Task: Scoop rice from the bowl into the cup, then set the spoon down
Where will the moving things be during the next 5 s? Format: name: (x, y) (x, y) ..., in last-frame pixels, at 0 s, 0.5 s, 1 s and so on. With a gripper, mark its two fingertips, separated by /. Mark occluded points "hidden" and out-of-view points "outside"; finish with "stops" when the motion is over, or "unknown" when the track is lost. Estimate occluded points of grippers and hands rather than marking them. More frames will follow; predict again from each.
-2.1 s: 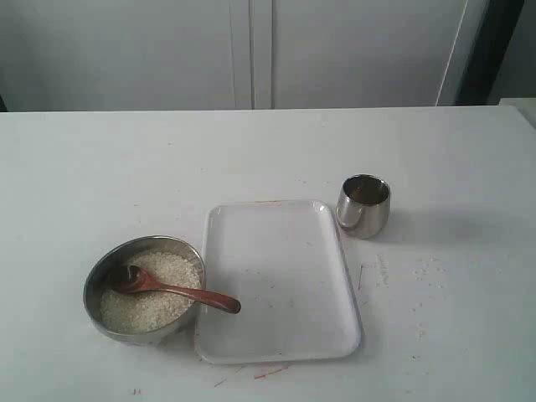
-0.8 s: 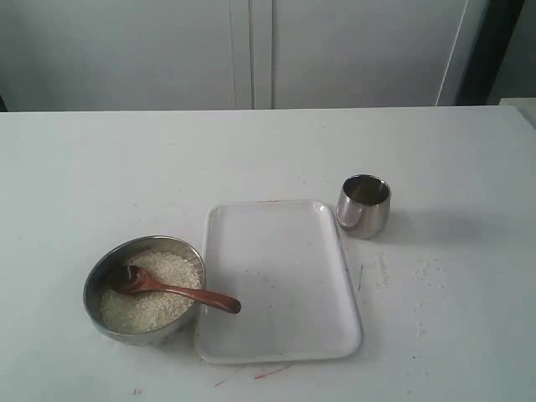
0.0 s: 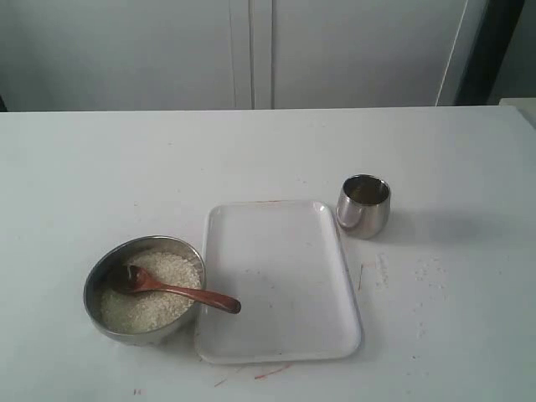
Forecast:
brown wooden spoon: (171, 290) (171, 290) (171, 290) (171, 290) (171, 290) (171, 290) (170, 291) (169, 296) (170, 283) (173, 253) hidden
robot's right gripper: outside (351, 185)/(351, 185) (208, 296)/(208, 295) (211, 308)/(226, 278) (202, 335)/(225, 283) (199, 347)/(220, 298) (201, 336)/(215, 304) (203, 326)/(210, 310) (218, 320)/(226, 302) (249, 259)/(257, 236) (230, 243)/(232, 223)

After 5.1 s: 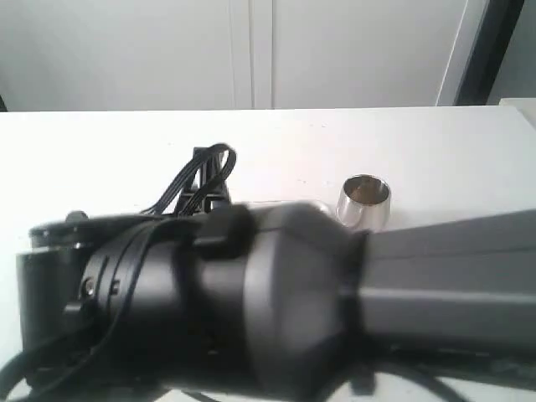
brown wooden spoon: hidden hidden hidden (191, 267) (184, 271) (177, 275) (173, 278) (179, 280) (259, 221) (324, 187) (369, 190)
robot's right gripper: (230, 256)/(231, 235) (233, 259)/(231, 241) (246, 252)/(244, 235) (248, 266)/(246, 248) (242, 283)/(241, 265) (215, 315)/(218, 296) (219, 301)/(227, 283) (227, 309)/(235, 290) (275, 244)/(285, 226) (391, 240)/(403, 226) (455, 235)/(468, 224)

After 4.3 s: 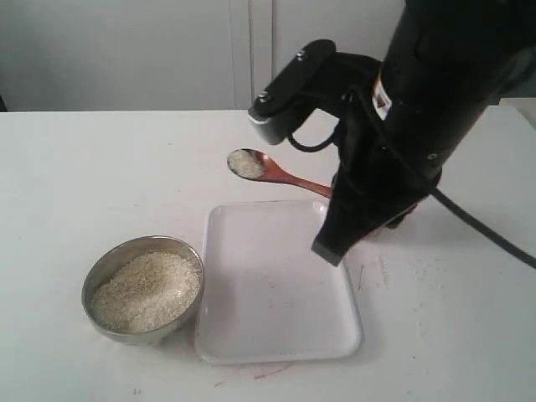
brown wooden spoon: (307, 186) (351, 189) (396, 191) (411, 190) (419, 188) (426, 185) (431, 178) (435, 169) (433, 162) (444, 153) (440, 161)
robot's right gripper: (347, 225)/(358, 210) (444, 244)/(456, 232) (432, 231)/(444, 222) (454, 218)/(465, 207) (464, 216)/(474, 204) (458, 210)/(465, 197) (474, 197)/(479, 182) (483, 184)/(488, 168) (476, 176)/(479, 161) (503, 159)/(503, 142) (488, 170)/(492, 153)

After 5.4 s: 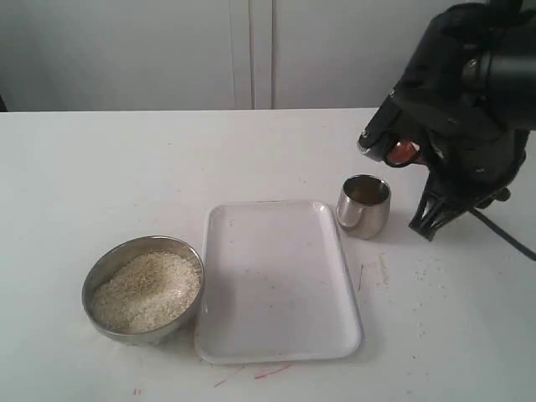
brown wooden spoon: (443, 169) (430, 169) (384, 203) (301, 203) (271, 228) (268, 250) (268, 260) (268, 263) (268, 266) (268, 268) (263, 263)
robot's right gripper: (479, 199)/(490, 185) (461, 212)/(480, 203) (400, 253)/(421, 249) (307, 255)/(327, 257) (264, 273)/(281, 272) (264, 300)/(281, 298) (261, 301)/(277, 299) (265, 308)/(281, 307) (272, 302)/(288, 302) (267, 311)/(282, 310) (255, 300)/(270, 300)

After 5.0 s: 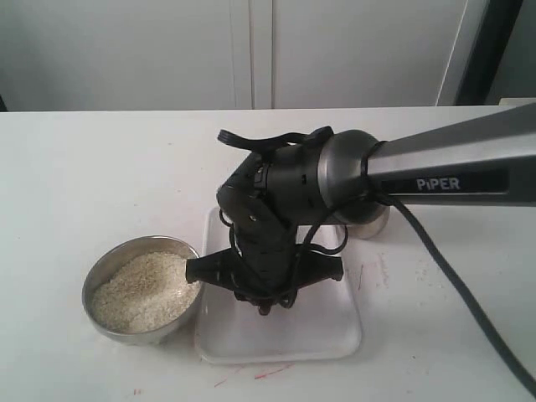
robot's right gripper: (255, 300)/(270, 300) (260, 297)/(280, 293) (348, 290)/(348, 290) (479, 314)/(479, 314) outside (528, 177)/(528, 177) outside outside outside outside outside

